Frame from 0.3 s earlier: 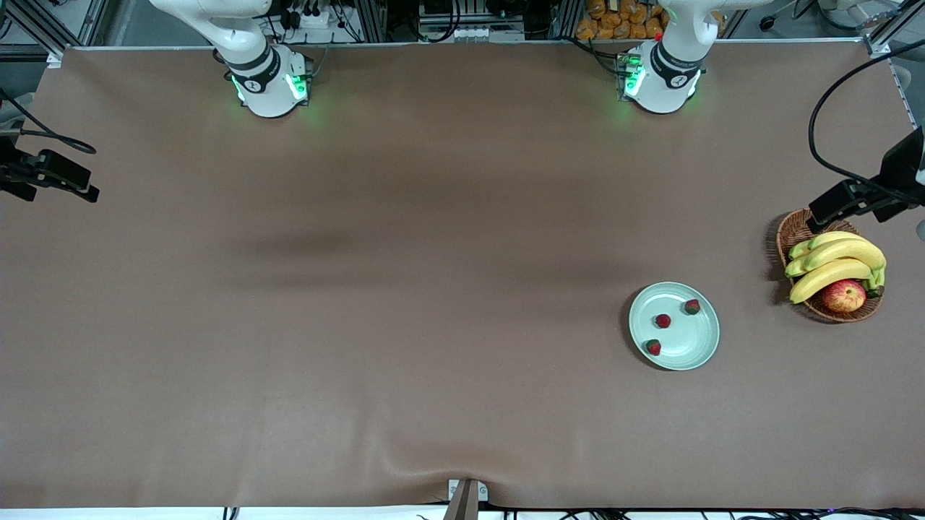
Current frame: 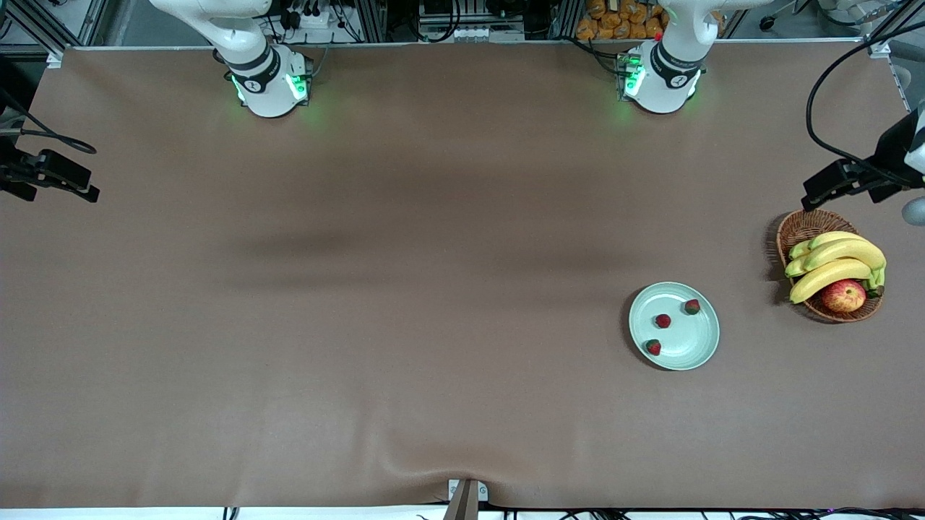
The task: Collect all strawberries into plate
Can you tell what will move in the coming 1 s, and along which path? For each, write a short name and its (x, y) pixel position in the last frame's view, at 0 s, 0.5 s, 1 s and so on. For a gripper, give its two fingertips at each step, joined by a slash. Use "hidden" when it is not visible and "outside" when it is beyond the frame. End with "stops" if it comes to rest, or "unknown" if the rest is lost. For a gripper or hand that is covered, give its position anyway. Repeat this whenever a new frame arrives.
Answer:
robot's left gripper: (807, 208)/(869, 198) (813, 182)/(873, 173) (817, 198)/(878, 195)

